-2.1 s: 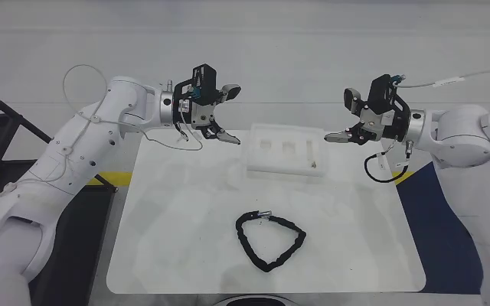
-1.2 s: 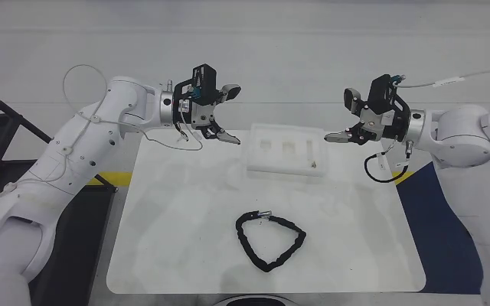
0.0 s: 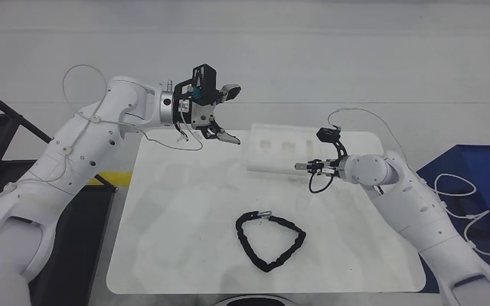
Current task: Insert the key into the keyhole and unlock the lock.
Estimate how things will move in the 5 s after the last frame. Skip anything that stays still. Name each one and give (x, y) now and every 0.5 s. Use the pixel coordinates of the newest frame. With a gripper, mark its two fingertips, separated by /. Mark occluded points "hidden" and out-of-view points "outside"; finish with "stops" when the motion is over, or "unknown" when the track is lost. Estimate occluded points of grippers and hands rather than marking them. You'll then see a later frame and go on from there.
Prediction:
small metal key: hidden hidden hidden hidden (313, 164) (313, 164) (314, 163) (317, 157) (320, 147) (330, 136) (340, 131)
right gripper: (308, 167)/(296, 166) (307, 163)/(295, 162) (305, 166)/(292, 167) (307, 165)/(295, 166) (311, 164)/(303, 164) (313, 164)/(310, 163) (315, 163)/(313, 160) (318, 157)/(317, 154) (323, 147)/(320, 144) (335, 137)/(332, 133) (345, 131)/(343, 127)

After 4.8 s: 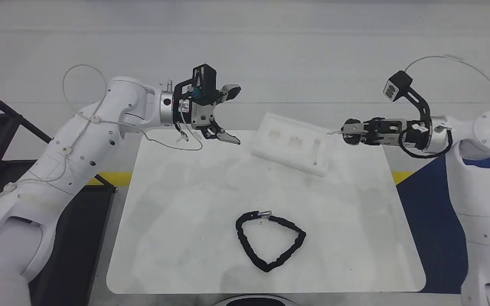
left gripper: (240, 89)/(240, 142) (240, 89)/(240, 142) (246, 119)/(246, 169) (253, 148)/(253, 195) (260, 179)/(260, 223) (263, 189)/(261, 231) (263, 189)/(261, 231) (265, 194)/(263, 229) (266, 199)/(264, 226) (267, 204)/(266, 224) (269, 209)/(266, 221)

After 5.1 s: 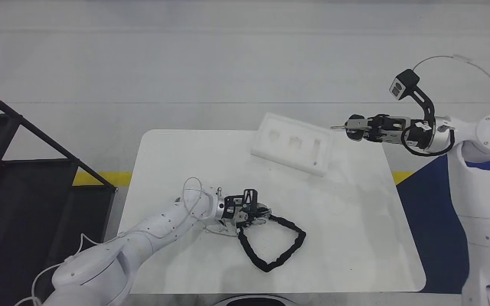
small metal key: (342, 128) (342, 128) (341, 129) (343, 133) (345, 133) (343, 135) (340, 137) (330, 143) (327, 154) stops
black chain lock: (269, 238) (271, 238) (269, 225) (273, 208) (281, 191) (287, 186) (288, 185) (290, 179) (294, 176) (297, 181) (300, 181)
left gripper: (269, 210)/(266, 220) (271, 209)/(269, 219) (274, 190)/(274, 197) (280, 175)/(282, 182) (291, 166)/(293, 172) (298, 161)/(301, 167) (299, 161)/(303, 167) (303, 159)/(306, 164) (308, 156)/(313, 162) (311, 156)/(315, 162) (313, 157)/(317, 163)
right gripper: (347, 129)/(345, 124) (347, 129)/(345, 124) (346, 130)/(343, 125) (347, 134)/(345, 130) (349, 133)/(346, 128) (347, 135)/(345, 131) (344, 136)/(341, 132) (334, 142)/(330, 138) (329, 153)/(326, 150) stops

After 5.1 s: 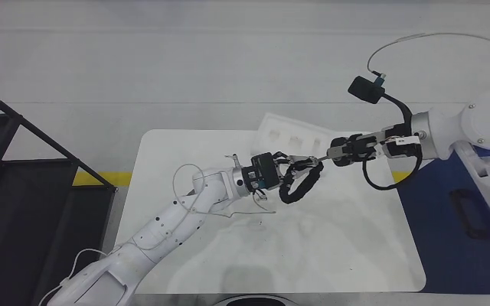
small metal key: (327, 158) (327, 158) (327, 159) (326, 160) (326, 161) (324, 161) (321, 159) (316, 152) (309, 143) stops
black chain lock: (300, 181) (302, 180) (302, 181) (302, 182) (302, 183) (302, 183) (301, 182) (295, 176) (285, 169) (282, 169) (280, 169)
left gripper: (313, 158)/(318, 163) (315, 158)/(319, 163) (315, 158)/(319, 164) (315, 159)/(319, 164) (315, 159)/(320, 164) (315, 159)/(320, 164) (314, 158)/(318, 163) (306, 151)/(311, 157) (295, 143)/(299, 148) (293, 142)/(297, 148) (291, 142)/(294, 149)
right gripper: (330, 156)/(327, 153) (330, 156)/(327, 154) (330, 158)/(327, 155) (329, 159)/(326, 157) (329, 160)/(326, 158) (329, 159)/(322, 157) (330, 156)/(314, 155) (335, 146)/(316, 157) (341, 133)/(328, 165) (338, 136)/(332, 173) (332, 135)/(331, 181)

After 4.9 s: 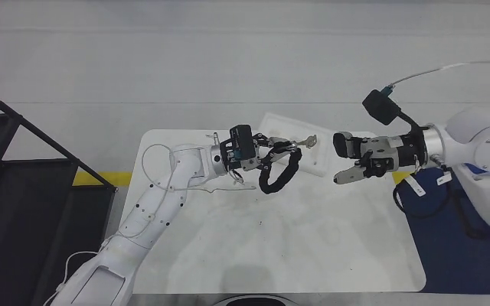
small metal key: (306, 142) (303, 142) (303, 141) (306, 138) (305, 141) (301, 150) (302, 152) (303, 152) (304, 152) (302, 153) (300, 156)
black chain lock: (280, 168) (277, 171) (278, 170) (284, 169) (281, 171) (276, 174) (276, 177) (277, 177) (278, 177) (277, 179) (274, 190)
left gripper: (292, 142)/(295, 148) (289, 142)/(292, 149) (289, 142)/(292, 150) (294, 140)/(297, 148) (294, 140)/(296, 149) (289, 148)/(291, 157) (289, 148)/(292, 158) (290, 148)/(293, 158) (291, 148)/(293, 158) (290, 149)/(292, 159) (289, 151)/(292, 162)
right gripper: (335, 138)/(335, 180) (319, 122)/(316, 184) (308, 117)/(312, 178) (303, 121)/(307, 183) (304, 121)/(308, 182) (306, 120)/(310, 171) (303, 138)/(305, 159) (301, 146)/(304, 160) (302, 147)/(305, 159) (300, 147)/(300, 155) (297, 150)/(295, 159)

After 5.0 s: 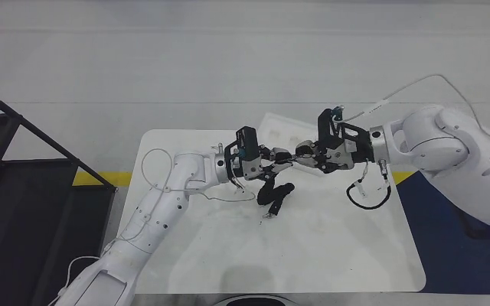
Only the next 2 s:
small metal key: (300, 156) (288, 174) (279, 205) (273, 204) (273, 204)
black chain lock: (274, 190) (266, 196) (257, 207) (261, 211) (261, 211)
left gripper: (289, 151)/(292, 162) (275, 168)/(276, 178) (269, 197)/(268, 210) (258, 140)/(263, 183) (241, 96)/(246, 145)
right gripper: (297, 150)/(295, 159) (326, 108)/(315, 155) (334, 105)/(323, 153) (332, 94)/(320, 138) (332, 96)/(322, 137)

